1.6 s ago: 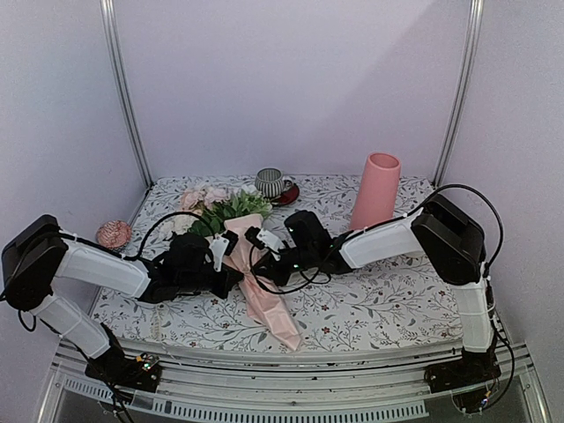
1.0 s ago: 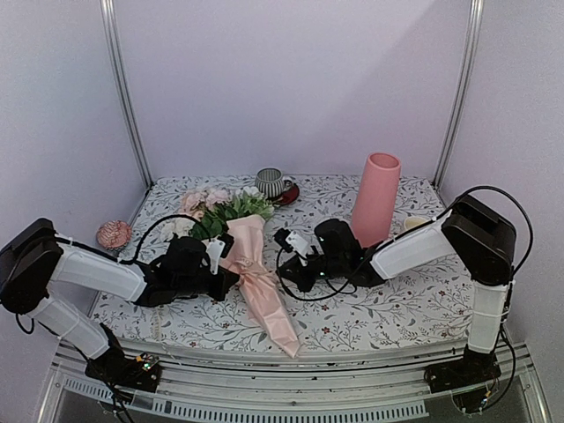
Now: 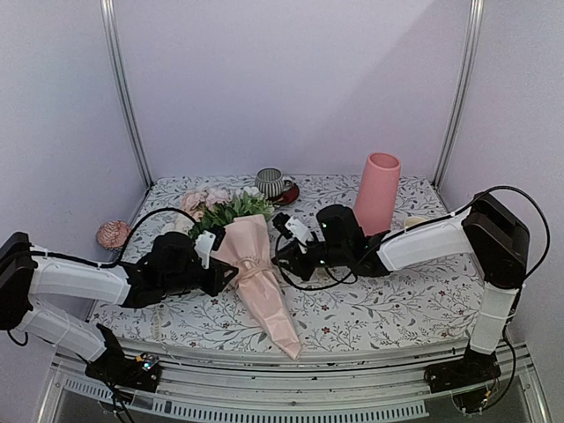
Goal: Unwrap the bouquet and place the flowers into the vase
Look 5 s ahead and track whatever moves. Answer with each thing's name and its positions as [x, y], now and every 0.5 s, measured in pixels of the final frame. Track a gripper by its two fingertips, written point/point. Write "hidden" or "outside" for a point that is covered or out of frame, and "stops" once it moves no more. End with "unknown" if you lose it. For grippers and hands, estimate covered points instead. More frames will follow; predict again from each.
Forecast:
robot's left gripper: [230, 267]/[237, 271] [240, 267]/[250, 273] [250, 269]/[254, 272] [249, 266]/[249, 266] [249, 268]/[249, 268] [243, 267]/[243, 267] [231, 267]/[235, 269] [223, 264]/[232, 268] [232, 262]/[245, 272] [239, 261]/[253, 274] [245, 263]/[256, 274]
robot's right gripper: [273, 262]/[277, 256] [264, 267]/[268, 261] [266, 271]/[271, 263] [272, 281]/[277, 272] [271, 275]/[274, 269] [281, 280]/[281, 279] [289, 279]/[289, 279] stops

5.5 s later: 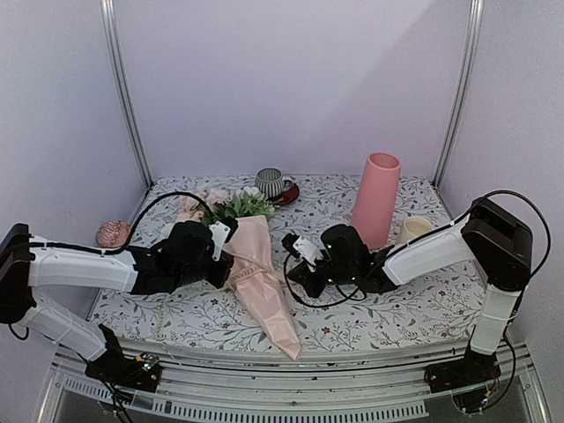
robot's left gripper: [232, 258]/[232, 258] [219, 267]/[222, 269] [224, 264]/[228, 266] [230, 263]/[230, 263] [231, 264]/[231, 264] [231, 264]/[231, 264] [230, 264]/[230, 264] [223, 259]/[236, 266] [222, 241]/[238, 252] [221, 242]/[245, 257] [229, 244]/[249, 259]
robot's right gripper: [288, 276]/[289, 275] [302, 284]/[306, 280] [292, 275]/[297, 267] [262, 272]/[266, 263] [274, 276]/[280, 267] [284, 278]/[291, 270] [281, 281]/[285, 277] [275, 259]/[276, 258] [268, 232]/[269, 231] [266, 234]/[267, 233] [257, 242]/[257, 241]

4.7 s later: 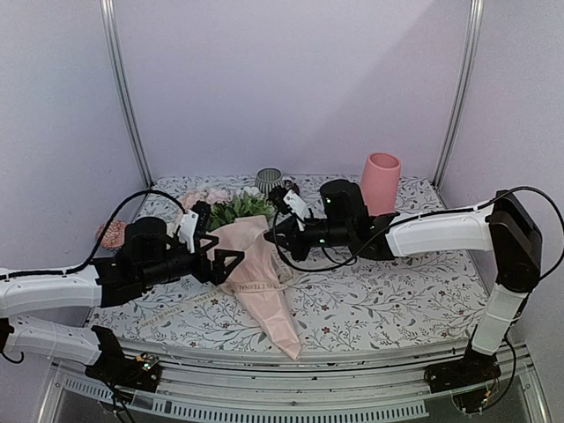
robot's left gripper: [218, 240]/[243, 255] [234, 248]/[250, 260] [230, 247]/[230, 247] [224, 249]/[224, 249] [222, 248]/[222, 248] [221, 250]/[221, 250] [221, 250]/[221, 250] [219, 252]/[221, 253] [207, 241]/[230, 255] [229, 243]/[244, 254] [246, 256]/[258, 263]
robot's right gripper: [265, 237]/[266, 237] [255, 241]/[256, 240] [261, 255]/[266, 247] [272, 269]/[279, 258] [270, 274]/[278, 264] [268, 275]/[276, 265] [270, 271]/[270, 271] [268, 252]/[268, 252] [267, 244]/[268, 243] [263, 235]/[263, 235] [256, 231]/[256, 230]

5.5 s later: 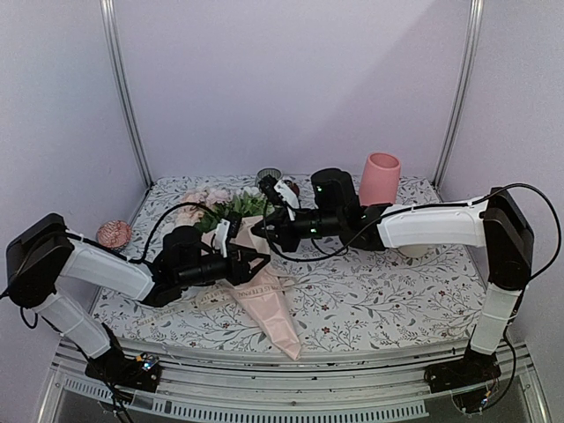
cream printed ribbon: [234, 281] [232, 281] [207, 283] [201, 298] [201, 299] [200, 299] [209, 288] [228, 267] [238, 273] [234, 281] [226, 289]
robot's left gripper: [260, 253]/[269, 258] [250, 237]/[250, 237] [167, 212]/[167, 212] [130, 227]/[130, 227] [127, 233]/[127, 233] [127, 232]/[127, 232] [127, 233]/[127, 233] [123, 234]/[123, 234] stops
robot's right gripper: [253, 231]/[253, 230] [259, 228]/[267, 218] [272, 231]/[283, 221] [255, 261]/[261, 249] [239, 287]/[244, 271] [243, 295]/[247, 282] [239, 288]/[240, 287] [285, 208]/[285, 207] [324, 238]/[339, 235] [266, 269]/[275, 252] [282, 277]/[290, 265]

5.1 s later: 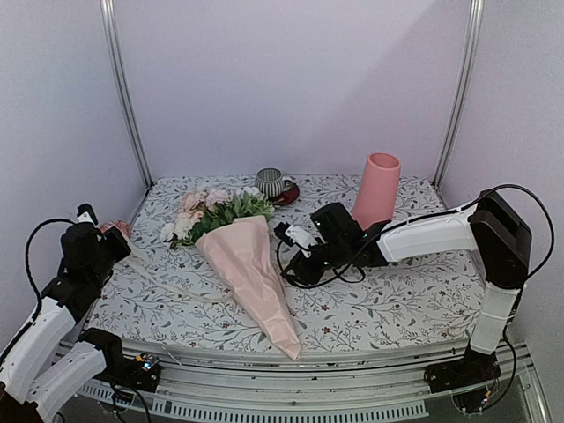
cream printed ribbon: [225, 290] [225, 290] [225, 290] [231, 285] [238, 280] [240, 275] [241, 271] [241, 270] [241, 270] [242, 259] [245, 251]
robot's left gripper: [119, 233]/[119, 233] [119, 232]/[119, 232] [119, 232]/[119, 232] [118, 233]/[118, 233] [103, 218]/[103, 218] [87, 204]/[87, 204] [78, 205]/[78, 205] [74, 205]/[74, 205] [83, 211]/[83, 211] [86, 214]/[86, 214] [93, 217]/[93, 217]
robot's right gripper: [284, 275]/[292, 264] [280, 271]/[287, 267] [278, 280]/[284, 276] [281, 277]/[281, 277] [318, 209]/[318, 209] [334, 185]/[335, 185] [332, 184]/[332, 184] [331, 159]/[331, 159] [332, 156]/[332, 156] [336, 129]/[336, 128] [350, 116]/[350, 116]

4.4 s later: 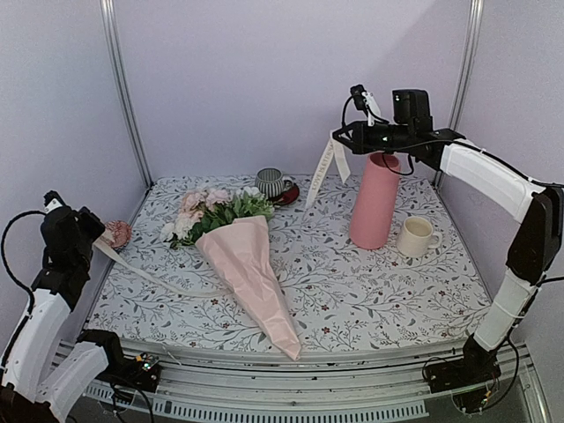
cream printed ribbon: [241, 261] [245, 253] [247, 248] [247, 266] [224, 279] [223, 280] [219, 282] stops
robot's left gripper: [85, 214]/[85, 214] [91, 216]/[91, 216] [96, 221]/[96, 221] [65, 237]/[74, 223] [35, 245]/[50, 208] [52, 228]/[72, 197] [93, 241]/[112, 214] [80, 207]/[100, 180] [94, 234]/[111, 206] [142, 226]/[159, 209] [179, 244]/[194, 235]
robot's right gripper: [335, 136]/[335, 136] [343, 121]/[344, 121] [354, 113]/[354, 113] [347, 116]/[358, 116] [340, 117]/[364, 118] [331, 134]/[353, 134] [317, 163]/[341, 161] [322, 181]/[344, 177] [322, 181]/[343, 176] [323, 194]/[342, 189] [329, 196]/[350, 196]

